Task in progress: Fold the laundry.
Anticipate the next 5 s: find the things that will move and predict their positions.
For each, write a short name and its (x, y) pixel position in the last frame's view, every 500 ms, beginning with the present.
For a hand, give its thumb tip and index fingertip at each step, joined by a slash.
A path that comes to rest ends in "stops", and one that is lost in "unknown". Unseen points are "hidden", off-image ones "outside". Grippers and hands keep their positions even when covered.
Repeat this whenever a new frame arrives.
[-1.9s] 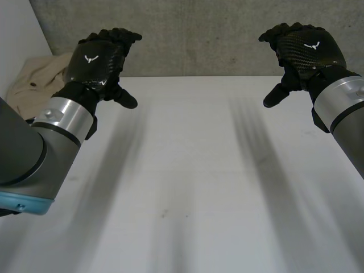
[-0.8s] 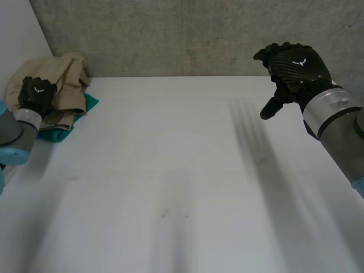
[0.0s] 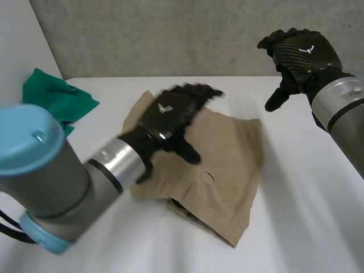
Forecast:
khaki shorts: (194, 164) (193, 162) (191, 160) (193, 164) (194, 164) (214, 154) (227, 149) (226, 150) (226, 146) (225, 130) (217, 138)
left robot hand: (197, 160)/(221, 93) (153, 156)/(174, 96) (110, 151)/(127, 100) (120, 150)/(138, 96) (123, 154)/(142, 99) (124, 156)/(143, 102) (128, 147)/(147, 97) (130, 140)/(146, 103) (131, 131)/(144, 106) (127, 100)/(140, 80) (125, 84)/(134, 49)
right robot hand: (268, 108)/(259, 46) (252, 154)/(243, 110) (236, 199)/(227, 175) (275, 173)/(267, 131) (247, 203)/(240, 176) (278, 162)/(271, 144) (288, 150)/(276, 111) (253, 192)/(239, 148) (246, 189)/(234, 158) (266, 136)/(254, 111) (263, 120)/(254, 85)

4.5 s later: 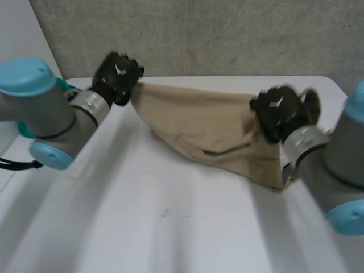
khaki shorts: (225, 130) (217, 138) (208, 145) (205, 147) (205, 143) (206, 144) (208, 159) (211, 173) (212, 173) (216, 168) (220, 162)
left robot hand: (127, 100)/(140, 80) (125, 84)/(134, 49) (122, 69)/(127, 18) (136, 134)/(143, 97) (150, 194)/(160, 174) (142, 178)/(155, 155) (132, 184)/(146, 163) (121, 189)/(136, 170) (124, 169)/(136, 151) (129, 169)/(139, 152) (134, 170)/(142, 152)
right robot hand: (266, 136)/(254, 111) (263, 120)/(254, 85) (260, 103)/(255, 59) (273, 145)/(260, 107) (284, 189)/(261, 159) (282, 184)/(259, 154) (290, 190)/(268, 164) (298, 196)/(277, 175) (294, 183)/(277, 161) (290, 181)/(274, 151) (287, 180)/(271, 142)

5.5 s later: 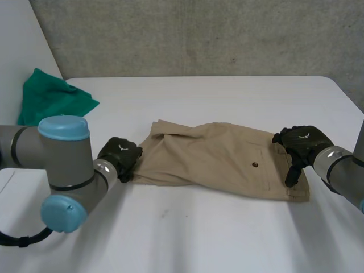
khaki shorts: (222, 160) (221, 162) (221, 162) (234, 165) (247, 168) (245, 170) (233, 173) (223, 175) (223, 175) (223, 175) (230, 170)
left robot hand: (130, 179)/(138, 162) (123, 186)/(143, 144) (131, 180)/(140, 161) (124, 181)/(138, 150) (118, 181)/(137, 139) (135, 185)/(154, 140) (167, 190)/(182, 148) (194, 189)/(208, 146) (200, 162)/(222, 107) (203, 150)/(230, 89) (197, 153)/(224, 94)
right robot hand: (289, 184)/(274, 140) (295, 183)/(280, 139) (292, 194)/(276, 148) (309, 174)/(295, 138) (326, 153)/(313, 128) (311, 156)/(297, 131) (274, 175)/(258, 141) (248, 191)/(232, 150) (264, 194)/(254, 147) (261, 201)/(256, 153) (255, 179)/(252, 145)

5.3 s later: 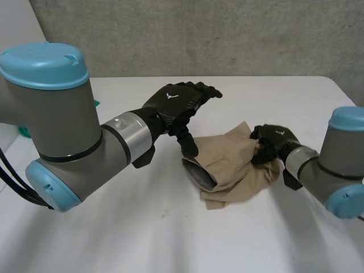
khaki shorts: (234, 166) (282, 122) (337, 115) (340, 117) stops
green towel: (53, 106) (53, 106) (53, 106) (53, 106) (53, 106) (53, 106) (53, 106) (53, 106) (53, 105) (87, 112) (147, 162)
left robot hand: (193, 154)/(220, 96) (188, 152)/(211, 94) (186, 154)/(209, 97) (170, 150)/(192, 94) (90, 123)/(105, 78) (53, 115)/(63, 82) (47, 114)/(56, 87) (43, 111)/(51, 81) (51, 123)/(59, 106) (111, 120)/(119, 105) (150, 140)/(165, 89)
right robot hand: (255, 161)/(253, 138) (304, 116)/(301, 96) (362, 117)/(363, 96) outside (238, 145)/(215, 91) (238, 173)/(212, 120) (242, 190)/(214, 137) (247, 187)/(221, 134) (252, 184)/(227, 132) (264, 175)/(241, 121) (269, 174)/(246, 121)

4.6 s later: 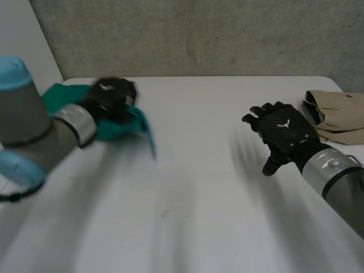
green towel: (96, 114) (160, 173) (160, 173) (159, 168) (183, 166) (207, 165) (215, 160) (212, 160) (212, 160) (212, 160) (214, 158)
left robot hand: (126, 119)/(134, 104) (156, 146)/(172, 86) (68, 147)/(84, 109) (80, 136)/(90, 119) (99, 143)/(110, 124) (118, 149)/(129, 129) (105, 132)/(116, 112) (100, 135)/(108, 116) (109, 145)/(117, 104) (105, 171)/(122, 136) (105, 174)/(124, 138)
right robot hand: (267, 173)/(244, 119) (269, 175)/(247, 121) (225, 260)/(196, 203) (237, 225)/(218, 192) (262, 188)/(243, 157) (286, 152)/(268, 121) (311, 137)/(293, 110) (303, 135)/(289, 100) (305, 120)/(296, 77) (290, 175)/(279, 138) (294, 162)/(286, 141)

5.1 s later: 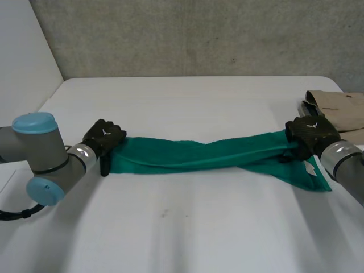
green towel: (215, 158) (214, 158) (214, 158) (214, 157) (213, 148) (212, 113) (200, 84) (192, 123) (195, 171) stops
left robot hand: (105, 174)/(124, 137) (113, 161)/(131, 131) (119, 154)/(134, 126) (122, 154)/(132, 135) (103, 118)/(114, 99) (96, 73)/(105, 53) (88, 71)/(95, 52) (84, 148)/(94, 127) (83, 210)/(98, 185) (101, 161)/(109, 139) (107, 149)/(117, 126)
right robot hand: (296, 156)/(289, 138) (296, 159)/(286, 142) (296, 156)/(287, 138) (293, 148)/(286, 131) (316, 122)/(304, 106) (318, 67)/(308, 46) (305, 64)/(292, 43) (302, 148)/(283, 129) (317, 206)/(294, 186) (310, 162)/(291, 140) (278, 186)/(263, 141)

